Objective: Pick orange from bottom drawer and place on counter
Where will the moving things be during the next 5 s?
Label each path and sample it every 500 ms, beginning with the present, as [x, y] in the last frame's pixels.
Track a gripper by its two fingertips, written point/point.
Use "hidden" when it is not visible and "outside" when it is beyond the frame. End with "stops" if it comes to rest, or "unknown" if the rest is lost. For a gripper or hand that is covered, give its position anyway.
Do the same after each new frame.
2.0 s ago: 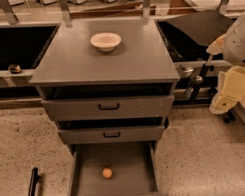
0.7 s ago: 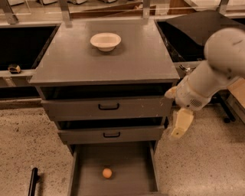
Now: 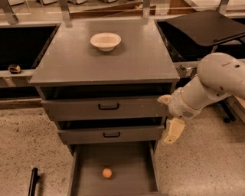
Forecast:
robot gripper with yellowish fingers: [158, 100]/[166, 143] [151, 105]/[160, 149] [138, 121]/[146, 165] [129, 131]/[134, 174] [128, 131]/[133, 173] [131, 136]/[132, 174] [133, 141]/[131, 176] [131, 146]/[129, 180] [122, 153]/[124, 185] [115, 155]/[118, 186] [111, 155]/[114, 187]

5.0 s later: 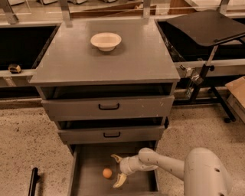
orange: [107, 173] [107, 173] [107, 173] [107, 174] [107, 175] [109, 173] [116, 163] [121, 165] [121, 165] [121, 161] [120, 151]
robot gripper with yellowish fingers: [111, 155]/[114, 187] [110, 159]/[111, 188] [108, 163]/[108, 188] [107, 166]/[106, 188] [106, 169]/[106, 185] [108, 167]/[107, 180] [114, 157]/[114, 170] [118, 157]/[120, 173] [119, 158]/[120, 173] [118, 153]/[119, 169] [118, 143]/[118, 160]

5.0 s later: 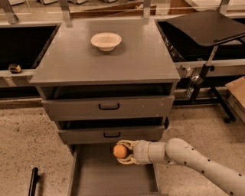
orange: [120, 151] [111, 152] [115, 145] [122, 132] [132, 112] [133, 83] [137, 68] [127, 58] [118, 49] [118, 51] [117, 52]
robot gripper with yellowish fingers: [118, 143]/[118, 160] [108, 142]/[108, 162] [112, 135]/[112, 156] [119, 122]/[120, 143] [128, 102]/[129, 121] [131, 74]/[130, 92] [135, 59]/[134, 78] [127, 50]/[124, 67] [119, 42]/[114, 57] [119, 44]/[114, 58] [118, 46]/[113, 59]

